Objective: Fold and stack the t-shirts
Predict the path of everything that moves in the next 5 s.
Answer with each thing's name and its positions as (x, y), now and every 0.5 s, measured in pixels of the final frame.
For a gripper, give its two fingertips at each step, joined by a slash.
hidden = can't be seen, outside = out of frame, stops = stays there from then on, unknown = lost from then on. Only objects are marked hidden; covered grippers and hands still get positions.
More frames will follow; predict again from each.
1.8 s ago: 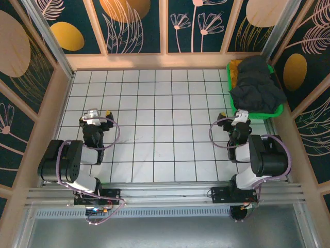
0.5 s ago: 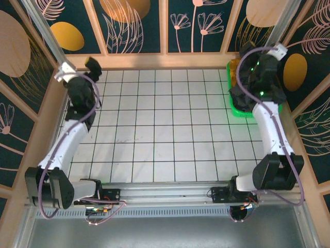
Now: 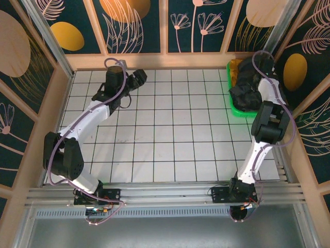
dark gray t-shirt: (256, 86) (254, 76) (195, 95) (146, 110) (143, 110) (139, 110) (137, 110) (136, 110) (136, 110) (138, 108) (141, 105)
robot's left gripper: (132, 79)/(142, 73) (137, 78)/(143, 74) (117, 82)/(126, 76) (115, 101)/(124, 95) (126, 131)/(133, 124) (111, 124)/(111, 124) (111, 111)/(115, 108) (141, 129)/(149, 129) (148, 122)/(155, 124) (149, 123)/(149, 123) (144, 115)/(144, 115)
robot's right gripper: (252, 83)/(259, 92) (258, 53)/(258, 53) (171, 50)/(175, 51) (167, 86)/(175, 88) (174, 114)/(181, 116) (196, 110)/(196, 110) (184, 108)/(189, 109) (170, 118)/(180, 118) (169, 118)/(178, 120) (168, 117)/(175, 119) (169, 116)/(169, 116)

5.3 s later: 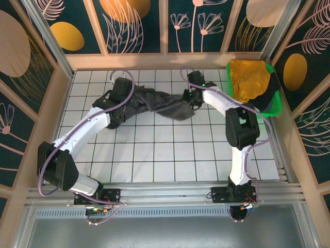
dark gray t-shirt: (143, 104) (148, 89) (152, 79) (157, 78) (166, 104) (170, 114) stops
robot's left gripper: (127, 96)/(127, 96) (104, 61)/(104, 61) (76, 52)/(76, 52) (70, 18)/(70, 18) (99, 61)/(111, 54) (105, 114)/(115, 107) (108, 129)/(114, 125) (108, 128)/(114, 124) (107, 123)/(112, 119) stops
robot's right gripper: (186, 102)/(186, 102) (206, 61)/(206, 62) (234, 52)/(234, 52) (255, 23)/(255, 23) (215, 54)/(223, 57) (210, 112)/(218, 116) (205, 131)/(211, 134) (196, 128)/(202, 129) (153, 137)/(160, 133) (145, 143)/(148, 140) (148, 142)/(148, 142)

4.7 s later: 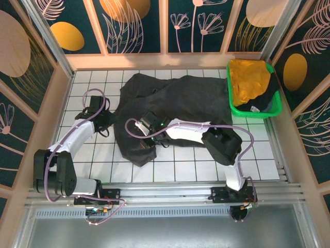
dark gray t-shirt: (170, 114) (172, 113) (173, 113) (174, 113) (174, 113) (172, 113) (165, 114) (161, 117) (162, 117) (159, 111) (155, 95)
robot's left gripper: (106, 123)/(111, 119) (106, 124)/(111, 120) (107, 128)/(112, 125) (123, 136)/(128, 132) (128, 136)/(133, 133) (133, 130)/(133, 130) (101, 125)/(101, 125) (100, 127)/(100, 127) (101, 127)/(101, 127) (105, 112)/(105, 112) (81, 54)/(81, 54)
robot's right gripper: (145, 144)/(148, 141) (148, 141)/(148, 141) (159, 129)/(159, 129) (165, 131)/(165, 131) (165, 131)/(165, 131) (166, 132)/(166, 132) (210, 129)/(217, 133) (210, 149)/(217, 155) (207, 157)/(214, 160) (206, 110)/(206, 110) (225, 46)/(225, 46)

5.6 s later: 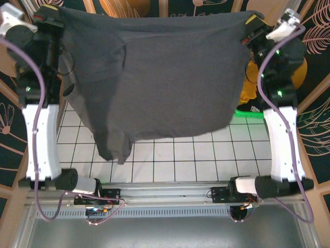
dark gray t-shirt: (150, 76) (151, 45) (148, 71) (154, 101) (156, 107) (156, 106) (154, 106) (153, 105) (153, 105) (154, 110) (156, 112)
robot's left gripper: (48, 8)/(48, 8) (72, 6)/(72, 6) (67, 54)/(67, 54) (97, 127)/(102, 119) (145, 160)/(155, 160) (150, 164)/(152, 164) (111, 151)/(111, 151) (106, 149)/(106, 149) (107, 148)/(107, 148) (106, 150)/(106, 150) (105, 151)/(105, 151)
robot's right gripper: (254, 17)/(254, 17) (236, 11)/(236, 11) (241, 61)/(241, 61) (221, 116)/(229, 123) (213, 110)/(222, 116) (211, 109)/(221, 115) (217, 119)/(226, 125) (212, 129)/(219, 133) (214, 129)/(217, 130) (221, 136)/(221, 136) (220, 143)/(220, 143)

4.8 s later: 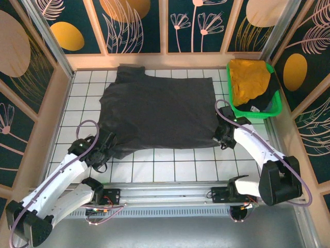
dark gray t-shirt: (155, 114) (157, 109) (156, 105) (156, 103) (156, 102) (156, 102) (156, 107) (155, 117) (155, 121) stops
robot's left gripper: (104, 156)/(104, 156) (112, 125)/(112, 125) (113, 99)/(113, 99) (111, 95)/(111, 95) (107, 97)/(107, 97) (107, 113)/(112, 110) (112, 119)/(114, 117) (102, 141)/(108, 137) (111, 133)/(117, 124) (118, 134)/(121, 128) (125, 120)/(125, 120)
robot's right gripper: (222, 142)/(222, 142) (218, 136)/(219, 136) (215, 115)/(216, 115) (216, 112)/(216, 113) (212, 105)/(216, 109) (213, 107)/(218, 111) (208, 117)/(211, 119) (211, 140)/(216, 143) (190, 118)/(197, 122) (178, 110)/(184, 114) (181, 108)/(186, 112)

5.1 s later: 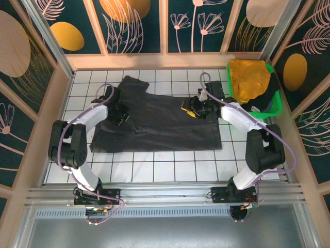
dark gray t-shirt: (155, 121) (155, 121) (155, 121) (155, 121) (154, 121) (152, 127) (146, 135) stops
robot's left gripper: (127, 118)/(127, 118) (134, 116)/(134, 116) (139, 114)/(139, 114) (134, 117)/(143, 113) (114, 130)/(118, 127) (109, 138)/(112, 135) (98, 132)/(102, 127) (105, 88)/(110, 84) (112, 88)/(120, 84) (115, 88)/(121, 86) (120, 89)/(120, 89)
robot's right gripper: (182, 108)/(188, 112) (184, 111)/(189, 115) (185, 113)/(190, 117) (185, 111)/(189, 115) (201, 126)/(204, 130) (200, 138)/(205, 141) (196, 132)/(203, 136) (187, 90)/(193, 94) (189, 94)/(195, 98) (192, 94)/(197, 98) (201, 94)/(206, 98)

